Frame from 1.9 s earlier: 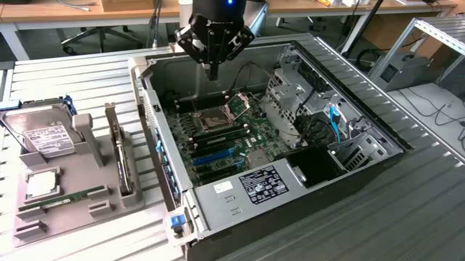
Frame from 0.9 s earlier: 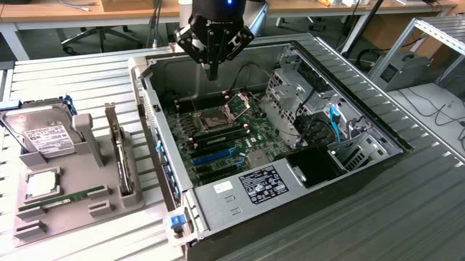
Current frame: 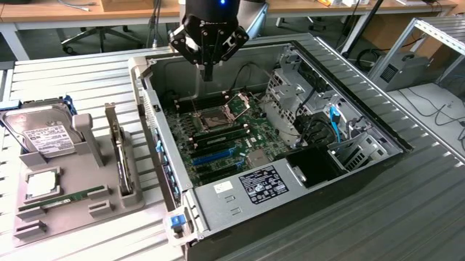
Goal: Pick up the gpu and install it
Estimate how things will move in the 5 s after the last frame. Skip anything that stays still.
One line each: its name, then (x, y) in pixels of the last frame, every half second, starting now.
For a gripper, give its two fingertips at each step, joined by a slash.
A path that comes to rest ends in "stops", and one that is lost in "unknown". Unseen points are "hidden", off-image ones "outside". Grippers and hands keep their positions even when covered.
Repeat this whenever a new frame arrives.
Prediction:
black two-finger robot gripper: (206, 80)/(211, 80) (201, 81)/(207, 81) (197, 82)/(202, 82) (193, 83)/(198, 82) (188, 84)/(193, 83) (183, 85)/(188, 84) (177, 86)/(182, 85) (170, 87)/(175, 86) (164, 88)/(169, 87) (157, 89)/(162, 88) (150, 90)/(155, 89)

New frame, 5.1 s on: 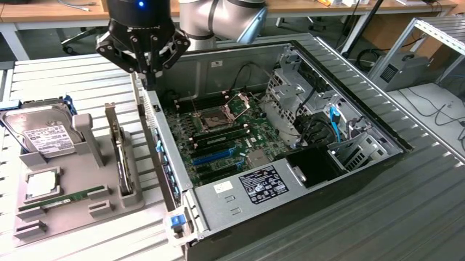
black two-finger robot gripper: (149, 90)/(154, 89) (142, 91)/(147, 91) (134, 93)/(140, 92) (127, 94)/(133, 93) (120, 95)/(126, 94) (113, 96)/(119, 95) (105, 97)/(112, 96) (104, 97)/(110, 96) (104, 98)/(111, 97) (105, 100)/(111, 99) (105, 103)/(112, 102)

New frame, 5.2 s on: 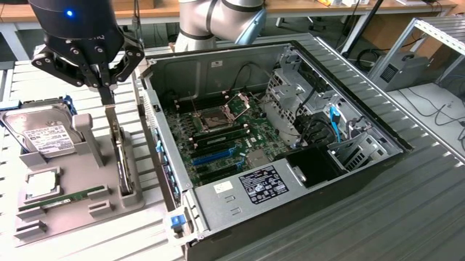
black two-finger robot gripper: (105, 104)/(112, 103) (105, 107)/(112, 106) (105, 109)/(112, 108) (104, 111)/(111, 110) (101, 112)/(108, 111) (97, 113)/(104, 112) (97, 113)/(103, 112) (97, 113)/(103, 112) (93, 114)/(107, 112) (86, 115)/(115, 110) (85, 115)/(117, 110)

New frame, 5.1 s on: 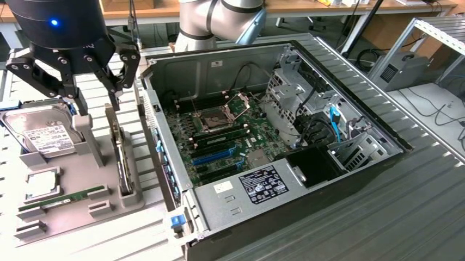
black two-finger robot gripper: (84, 115)/(117, 110) (84, 115)/(117, 111) (85, 117)/(118, 113) (87, 121)/(119, 117) (89, 126)/(120, 121) (91, 130)/(121, 125) (93, 134)/(122, 129) (94, 139)/(123, 134) (95, 143)/(124, 137) (96, 146)/(124, 140) (98, 148)/(125, 143)

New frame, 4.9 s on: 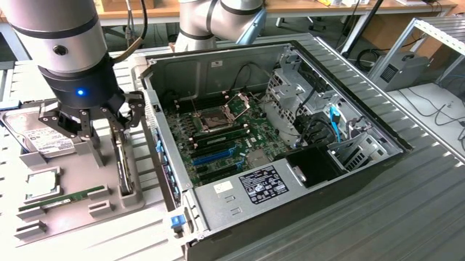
black two-finger robot gripper: (97, 148)/(125, 143) (98, 150)/(126, 145) (100, 153)/(126, 148) (101, 155)/(127, 150) (101, 156)/(127, 151) (101, 156)/(127, 151) (101, 157)/(127, 152) (102, 158)/(128, 152) (102, 159)/(128, 154) (104, 162)/(129, 157) (105, 164)/(130, 159)

